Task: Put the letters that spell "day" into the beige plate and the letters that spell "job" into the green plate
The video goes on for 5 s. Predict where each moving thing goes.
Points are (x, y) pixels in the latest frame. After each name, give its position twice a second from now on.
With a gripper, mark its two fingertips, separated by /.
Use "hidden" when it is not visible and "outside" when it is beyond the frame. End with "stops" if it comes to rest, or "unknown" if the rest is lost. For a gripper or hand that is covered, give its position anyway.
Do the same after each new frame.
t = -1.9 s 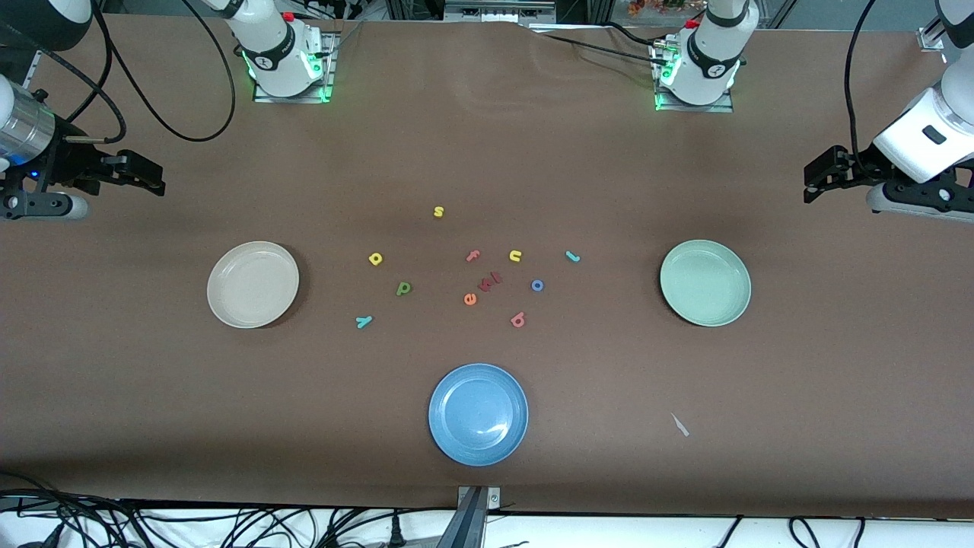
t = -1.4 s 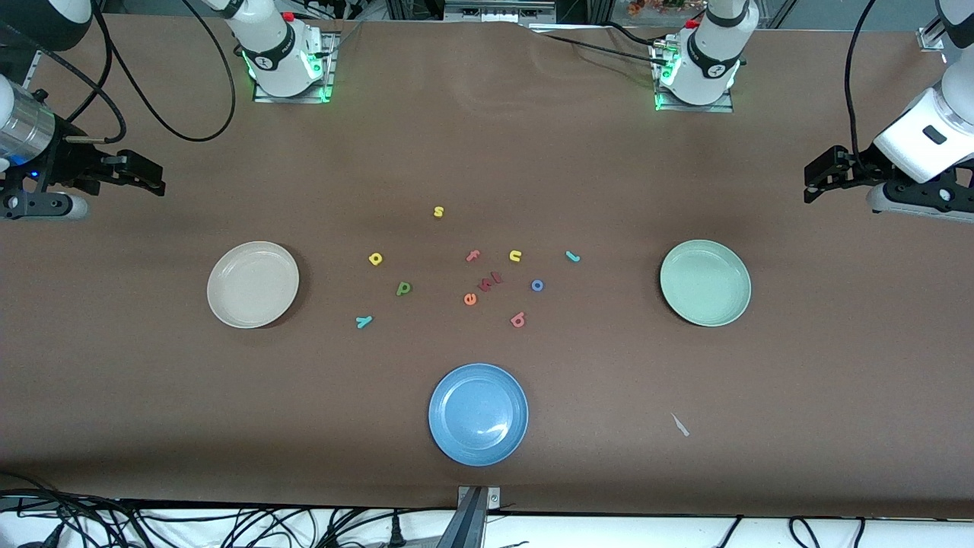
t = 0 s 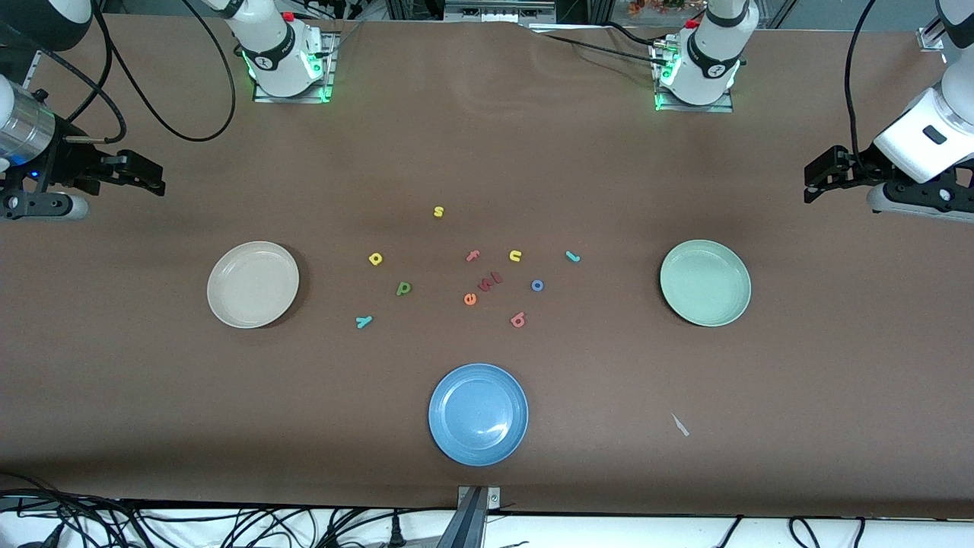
robot's left gripper: (807, 198)/(869, 207) (806, 198)/(869, 207) (806, 198)/(869, 207) (806, 198)/(868, 207) (805, 198)/(867, 207) (804, 198)/(866, 207) (778, 202)/(835, 212) (718, 220)/(771, 217) (651, 237)/(695, 216) (566, 268)/(597, 240) (559, 279)/(585, 250)
robot's right gripper: (101, 190)/(160, 191) (101, 190)/(160, 191) (101, 190)/(160, 191) (101, 190)/(160, 190) (101, 190)/(160, 190) (101, 190)/(160, 190) (102, 188)/(161, 188) (126, 185)/(183, 183) (174, 201)/(226, 197) (240, 230)/(287, 226) (302, 253)/(344, 247)

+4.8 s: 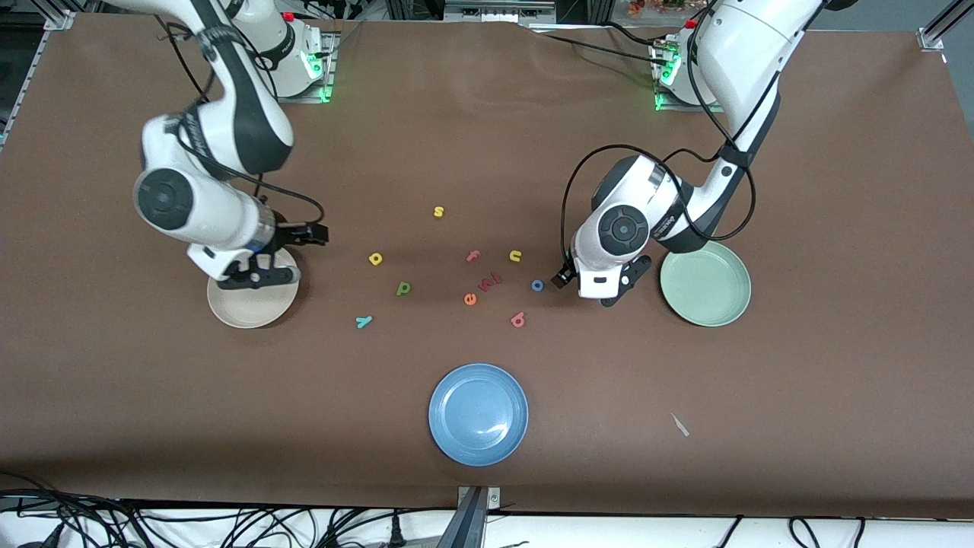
yellow letter a: (376, 259) (376, 259) (376, 259) (376, 259) (376, 259) (376, 259) (376, 259) (375, 259) (340, 269) (320, 276) (275, 298)
robot's left gripper: (560, 274)/(589, 246) (559, 275)/(582, 244) (563, 264)/(578, 244) (562, 263)/(571, 252) (565, 260)/(567, 257) (576, 263)/(578, 260) (625, 269)/(628, 267) (680, 271)/(684, 270) (696, 259)/(699, 260) (686, 260)/(689, 260) (680, 261)/(697, 263)
robot's right gripper: (276, 245)/(320, 241) (320, 257)/(362, 249) (340, 260)/(378, 251) (350, 262)/(388, 252) (358, 262)/(389, 253) (363, 261)/(384, 255) (367, 260)/(382, 256) (369, 260)/(381, 257) (344, 266)/(357, 263) (286, 281)/(299, 280) (255, 292)/(270, 291)

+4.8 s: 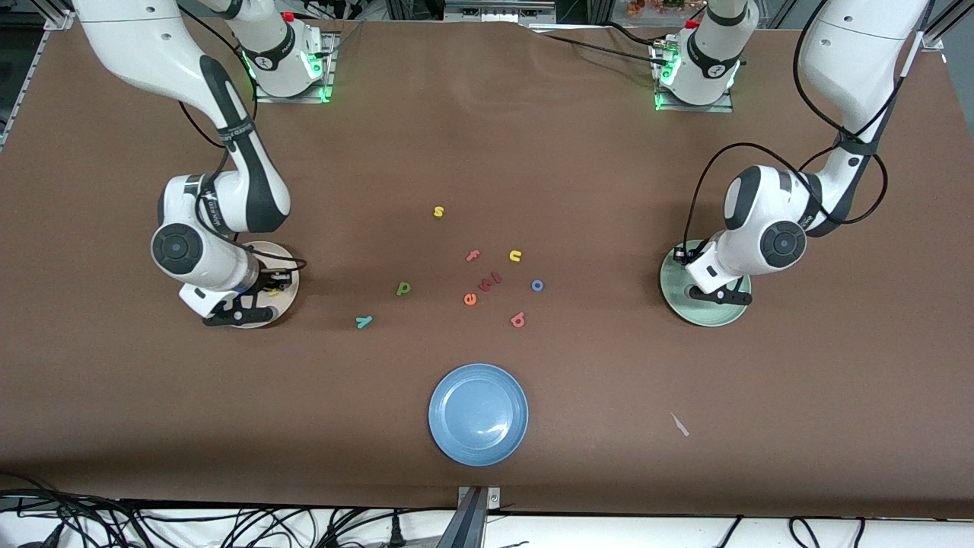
robot's left gripper: (684, 260)/(689, 261) (679, 263)/(712, 267) (669, 260)/(711, 267) (607, 264)/(648, 267) (538, 277)/(577, 280) (523, 290)/(561, 297) (515, 284)/(551, 291) (522, 284)/(544, 290) (527, 281)/(546, 286) (535, 282)/(545, 284) (581, 274)/(592, 278)
robot's right gripper: (267, 288)/(280, 287) (249, 295)/(279, 293) (276, 297)/(315, 295) (320, 295)/(357, 307) (343, 301)/(372, 326) (354, 298)/(380, 326) (354, 299)/(379, 326) (355, 302)/(377, 326) (358, 308)/(371, 323) (362, 314)/(368, 321) (363, 316)/(366, 319)

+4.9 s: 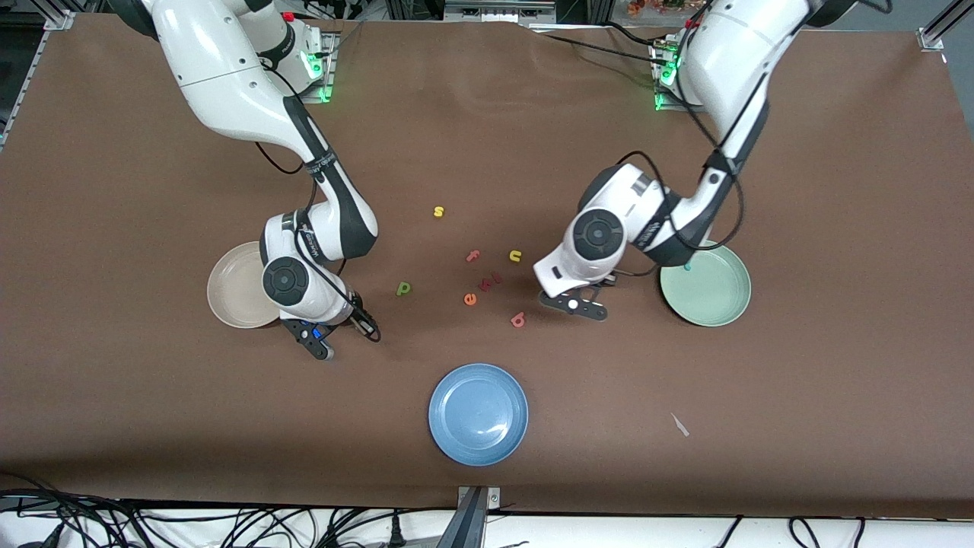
robot's left gripper: (569, 276)/(579, 279) (647, 272)/(658, 278) (714, 275)/(724, 282) (722, 281)/(731, 288) (717, 276)/(726, 283) (717, 271)/(751, 295) (689, 271)/(727, 299) (630, 283)/(666, 310) (559, 288)/(591, 317) (524, 296)/(553, 325) (501, 297)/(530, 326)
robot's right gripper: (363, 316)/(367, 319) (360, 315)/(364, 318) (316, 297)/(321, 299) (264, 276)/(269, 276) (251, 277)/(268, 276) (287, 278)/(329, 276) (332, 277)/(372, 278) (364, 281)/(403, 287) (376, 286)/(413, 293) (387, 284)/(419, 291) (393, 285)/(414, 290)

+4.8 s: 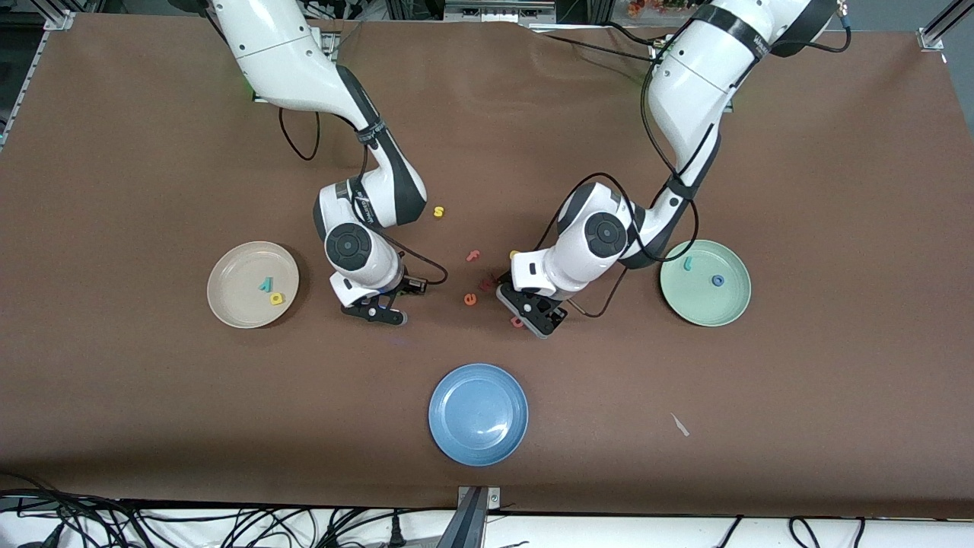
robot's left gripper: (503, 296)/(532, 324) (500, 304)/(528, 330) (508, 316)/(523, 330) (509, 317)/(523, 330) (512, 320)/(519, 328) (514, 319)/(521, 327) (573, 312)/(581, 321) (645, 297)/(652, 306) (688, 283)/(694, 292) (690, 286)/(697, 295) (686, 291)/(694, 300)
robot's right gripper: (391, 285)/(415, 290) (398, 287)/(409, 289) (383, 289)/(394, 291) (309, 286)/(322, 287) (257, 273)/(272, 274) (251, 275)/(290, 277) (269, 264)/(311, 268) (264, 249)/(310, 252) (246, 236)/(295, 234) (178, 211)/(234, 209) (119, 180)/(178, 182)

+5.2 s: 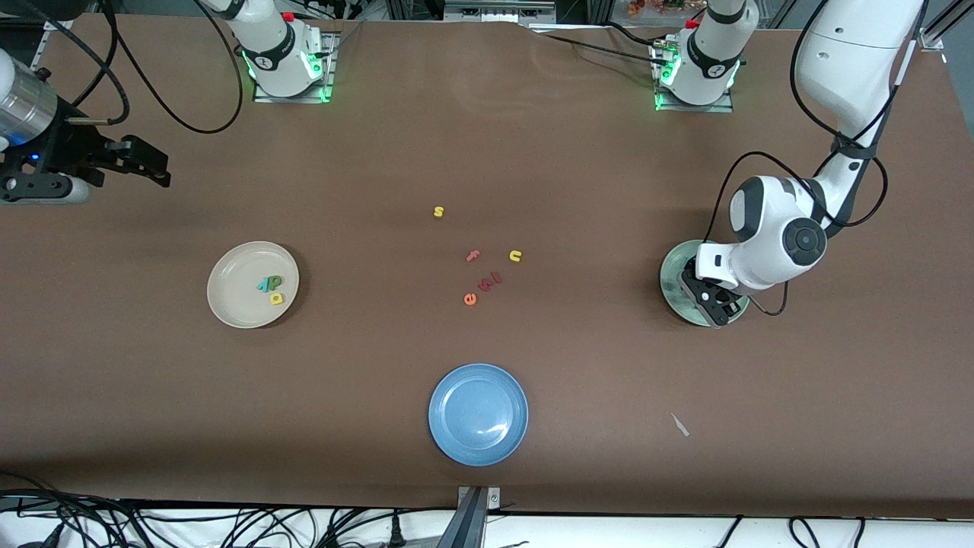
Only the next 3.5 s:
robot's left gripper: (685, 289)/(697, 304) (695, 275)/(722, 309) (720, 248)/(758, 278) (740, 229)/(790, 246) (759, 214)/(815, 219) (813, 200)/(871, 196) (809, 186)/(870, 181) (793, 189)/(852, 185)
robot's right gripper: (106, 182)/(166, 182) (91, 182)/(151, 184) stops

